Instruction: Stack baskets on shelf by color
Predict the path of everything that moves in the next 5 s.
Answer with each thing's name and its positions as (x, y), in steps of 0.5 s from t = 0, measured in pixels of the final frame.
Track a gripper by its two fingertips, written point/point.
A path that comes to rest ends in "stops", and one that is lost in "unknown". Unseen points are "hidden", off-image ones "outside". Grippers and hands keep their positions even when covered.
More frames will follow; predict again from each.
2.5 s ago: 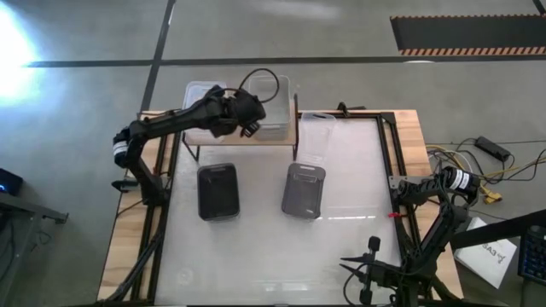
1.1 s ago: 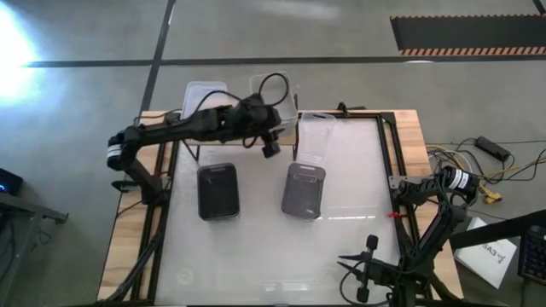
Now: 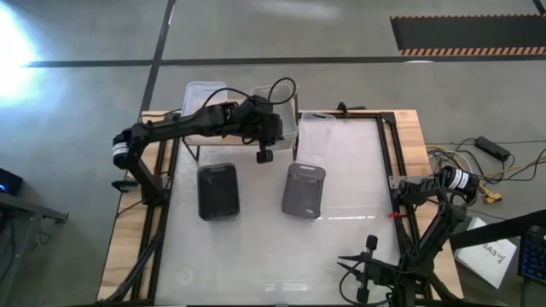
smoky dark basket: (304, 190) (304, 190) (304, 190) (304, 190) (304, 190) (294, 190) (270, 189) (246, 188) (230, 188) (220, 188) (215, 189)
robot's left gripper: (283, 136)/(283, 137) (281, 130)/(281, 131) (286, 122)/(286, 131) (293, 186)/(292, 196) (307, 217)/(306, 226) (303, 213)/(303, 223) (296, 234)/(296, 234) (268, 234)/(268, 234) (231, 209)/(231, 209) (221, 210)/(221, 210) (219, 214)/(219, 215)

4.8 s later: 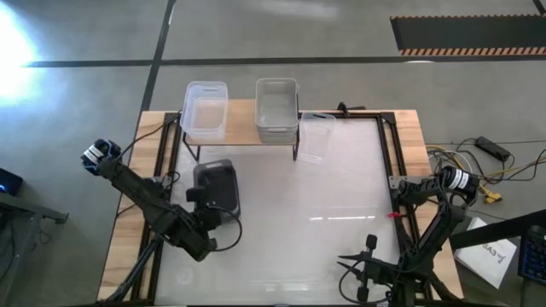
clear plastic basket: (316, 137) (316, 137) (316, 137) (316, 137) (315, 140) (314, 158) (305, 201) (281, 230) (264, 234) stops
robot's left gripper: (220, 214)/(220, 214) (217, 209)/(219, 217) (267, 229)/(268, 240) (290, 251)/(291, 261) (292, 252)/(293, 262) (292, 252)/(293, 262) (292, 253)/(293, 263) (270, 255)/(272, 267) (256, 262)/(258, 273) (273, 266)/(273, 277) (269, 260)/(270, 270)
robot's right gripper: (338, 262)/(339, 258) (338, 262)/(339, 258) (328, 248)/(329, 245) (326, 188)/(330, 180) (314, 158)/(317, 149) (317, 170)/(317, 169) (318, 234)/(318, 234) (280, 261)/(280, 260) (271, 266)/(268, 255) (311, 261)/(311, 252) (314, 259)/(315, 253)

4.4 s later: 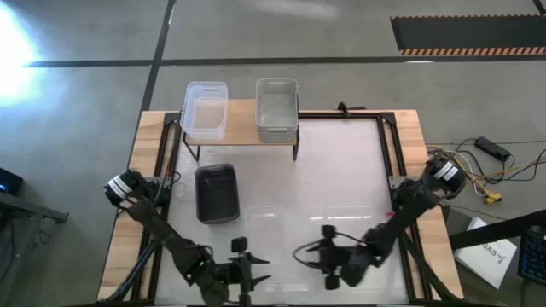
clear plastic basket: (264, 234) (264, 234) (264, 234) (263, 227) (262, 206) (232, 145) (205, 90) (196, 93) (199, 99) (202, 104) (202, 104)
robot's left gripper: (269, 263)/(270, 274) (271, 262)/(272, 271) (269, 258)/(270, 267) (267, 257)/(267, 257) (270, 242)/(270, 242) (244, 177)/(244, 177) (208, 124)/(208, 124) (200, 122)/(200, 122) (201, 123)/(201, 123) (199, 121)/(199, 125) (194, 118)/(195, 123)
robot's right gripper: (305, 261)/(305, 251) (316, 260)/(316, 253) (311, 259)/(312, 254) stops

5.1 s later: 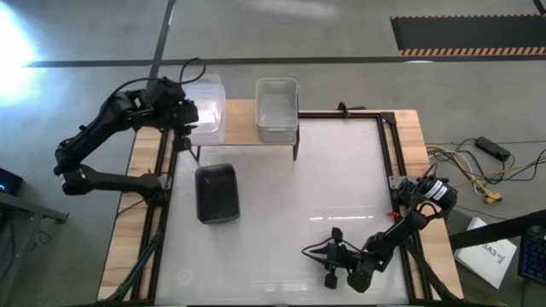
smoky dark basket: (218, 194) (218, 194) (218, 194) (216, 186) (214, 179) (213, 168) (212, 152) (212, 143) stops
black basket stack: (218, 194) (218, 194) (218, 194) (216, 187) (215, 180) (214, 170) (213, 155) (212, 146) stops
robot's left gripper: (194, 119)/(196, 125) (195, 107)/(199, 121) (208, 146)/(210, 154) (214, 242)/(214, 243) (222, 225)/(223, 225) (212, 193)/(212, 193) (207, 172)/(207, 172) (214, 172)/(215, 172) (227, 161)/(228, 161) (241, 177)/(241, 177) (248, 202)/(248, 202)
robot's right gripper: (309, 255)/(310, 252) (309, 255)/(310, 252) (309, 255)/(310, 252) (309, 255)/(309, 252) (308, 254)/(309, 251) (308, 254)/(309, 251) (308, 254)/(309, 251) (308, 254)/(309, 251) (308, 254)/(309, 251) (314, 260)/(314, 257) (332, 228)/(332, 228)

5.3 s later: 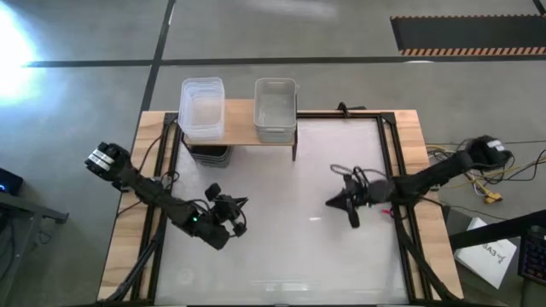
robot's left gripper: (247, 198)/(248, 199) (253, 188)/(254, 189) (225, 169)/(225, 170) (218, 174)/(218, 175) (218, 174)/(219, 175) (220, 176)/(220, 176) (222, 178)/(222, 178) (218, 177)/(218, 177) (215, 180)/(215, 180) stops
robot's right gripper: (326, 204)/(326, 204) (336, 193)/(336, 193) (338, 191)/(338, 191) (341, 179)/(341, 179) (345, 181)/(345, 181) stops

